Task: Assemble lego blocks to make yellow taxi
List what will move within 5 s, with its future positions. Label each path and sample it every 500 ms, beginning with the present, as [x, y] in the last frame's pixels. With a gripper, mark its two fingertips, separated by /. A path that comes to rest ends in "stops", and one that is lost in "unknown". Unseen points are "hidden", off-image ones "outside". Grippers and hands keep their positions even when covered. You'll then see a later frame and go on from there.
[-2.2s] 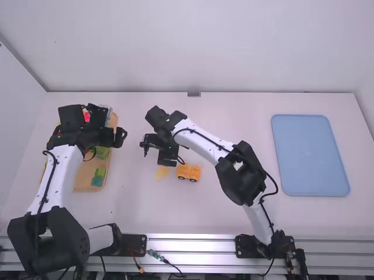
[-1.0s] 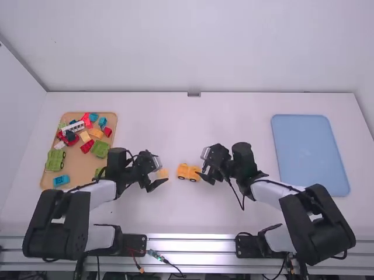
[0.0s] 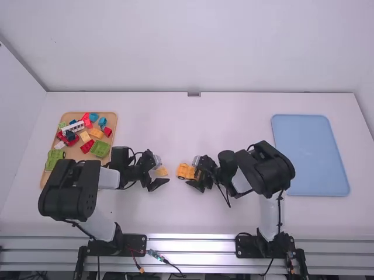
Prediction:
light yellow square brick: [162, 171] [162, 171] [162, 171] [162, 171] [162, 171] [162, 171] [163, 171] [162, 170] [164, 168] [166, 166] [170, 165]
robot's left gripper: [161, 160]/[169, 180] [161, 161]/[169, 180] [161, 161]/[169, 180] [161, 163]/[168, 183] [159, 163]/[167, 183] [158, 164]/[165, 179] [164, 164]/[169, 177] [162, 165]/[166, 176] [162, 167]/[165, 174] [163, 162]/[166, 168] [177, 159]/[178, 166]

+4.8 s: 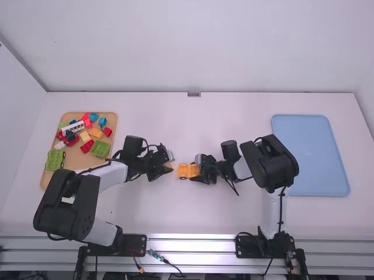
light yellow square brick: [168, 165] [174, 166] [180, 167] [181, 167] stops
robot's left gripper: [169, 164]/[172, 170] [181, 163]/[182, 170] [184, 164]/[185, 171] [185, 163]/[186, 170] [184, 167]/[184, 174] [187, 167]/[187, 173] [186, 166]/[187, 173] [184, 162]/[185, 178] [183, 156]/[184, 167] [187, 166]/[187, 166] [189, 168]/[189, 168]

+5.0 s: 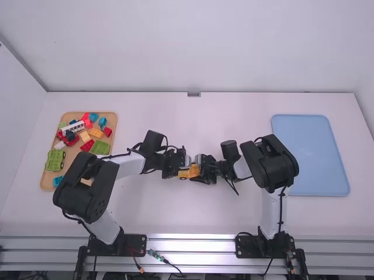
robot's left gripper: [189, 168]/[189, 168] [189, 168]/[189, 168] [187, 168]/[187, 168] [186, 168]/[186, 168] [186, 167]/[186, 167] [160, 132]/[166, 138] [108, 134]/[130, 134] [89, 128]/[110, 121] [85, 127]/[106, 119] [68, 137]/[87, 124] [74, 138]/[91, 126]
robot's right gripper: [191, 178]/[191, 165] [191, 178]/[191, 165] [191, 178]/[191, 165] [191, 177]/[192, 165] [191, 177]/[191, 165] [191, 177]/[192, 165] [195, 177]/[198, 156] [199, 176]/[206, 156] [205, 166]/[214, 145] [207, 165]/[217, 144] [207, 165]/[217, 144]

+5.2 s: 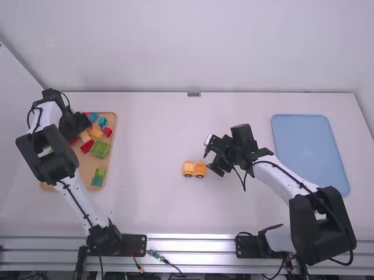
robot's left gripper: [76, 138]/[91, 127] [79, 138]/[91, 129] [78, 138]/[89, 132] [80, 139]/[89, 134] [80, 141]/[89, 135] [81, 140]/[89, 135] [82, 139]/[90, 134] [83, 138]/[88, 135] [81, 131]/[87, 128] [127, 111]/[133, 112] [182, 125]/[186, 129]
robot's right gripper: [207, 165]/[217, 144] [207, 165]/[217, 144] [207, 165]/[217, 144] [207, 165]/[217, 144] [208, 166]/[217, 145] [208, 166]/[217, 145] [208, 166]/[218, 145] [209, 166]/[218, 145] [208, 160]/[219, 140] [217, 150]/[234, 135] [245, 138]/[269, 130]

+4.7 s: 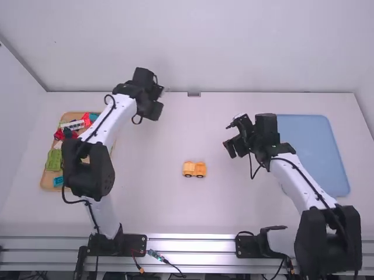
robot's left gripper: [153, 112]/[159, 114] [197, 138]/[200, 143] [216, 155]/[217, 161] [218, 163]/[218, 170] [223, 171]/[222, 178] [225, 167]/[224, 178] [223, 152]/[224, 174] [197, 126]/[201, 149] [189, 145]/[193, 167] [184, 152]/[186, 175] [185, 151]/[188, 175]
robot's right gripper: [225, 142]/[245, 130] [255, 140]/[281, 136] [259, 142]/[286, 141] [263, 140]/[290, 140] [263, 141]/[290, 142] [263, 142]/[290, 142] [260, 144]/[287, 141] [241, 157]/[260, 143] [224, 179]/[236, 160] [221, 181]/[230, 161] [222, 183]/[229, 164]

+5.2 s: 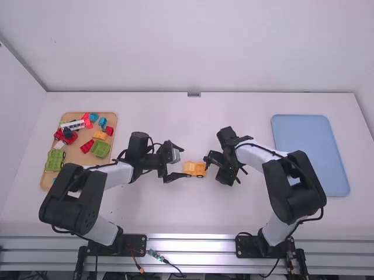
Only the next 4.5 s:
robot's left gripper: [184, 151]/[187, 174] [181, 149]/[185, 172] [181, 148]/[185, 171] [181, 147]/[185, 170] [180, 147]/[185, 170] [180, 147]/[185, 169] [180, 141]/[186, 164] stops
robot's right gripper: [222, 182]/[228, 165] [221, 179]/[226, 166] [219, 178]/[224, 163] [220, 179]/[224, 166] [221, 178]/[224, 170] [219, 171]/[222, 166] [214, 165]/[219, 162] [223, 163]/[228, 167] [229, 162]/[231, 170] [223, 156]/[230, 177]

